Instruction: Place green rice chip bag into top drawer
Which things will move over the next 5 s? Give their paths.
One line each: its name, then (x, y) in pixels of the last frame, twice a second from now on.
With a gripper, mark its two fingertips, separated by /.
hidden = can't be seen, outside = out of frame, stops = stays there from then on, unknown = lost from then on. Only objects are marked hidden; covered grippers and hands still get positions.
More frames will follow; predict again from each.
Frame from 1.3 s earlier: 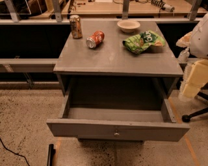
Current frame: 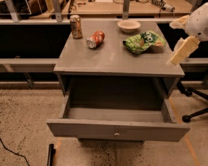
green rice chip bag: (143, 42) (143, 42) (143, 42) (143, 42) (143, 42) (143, 42) (142, 42) (141, 43) (140, 44) (141, 44) (138, 48)
robot gripper: (169, 64)/(170, 25) (163, 59)/(169, 21) (160, 57)/(168, 19) (149, 56)/(159, 22) (141, 54)/(151, 24) (137, 54)/(146, 27) (134, 54)/(141, 30) (132, 54)/(136, 34) (132, 52)/(136, 37) (132, 49)/(136, 36) (130, 52)/(134, 40)

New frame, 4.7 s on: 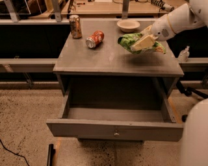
green rice chip bag: (141, 44) (138, 48) (138, 49) (136, 49) (127, 57) (119, 74) (114, 88) (110, 94) (108, 96) (109, 103) (110, 110)
robot gripper: (132, 48)/(137, 36) (130, 52)/(134, 40) (129, 53)/(134, 41) (126, 49)/(132, 40) (115, 54)/(122, 47) (107, 70)/(113, 65) (101, 83)/(107, 78) (98, 90)/(103, 85) (96, 92)/(101, 87) (95, 95)/(99, 90) (94, 96)/(98, 92)

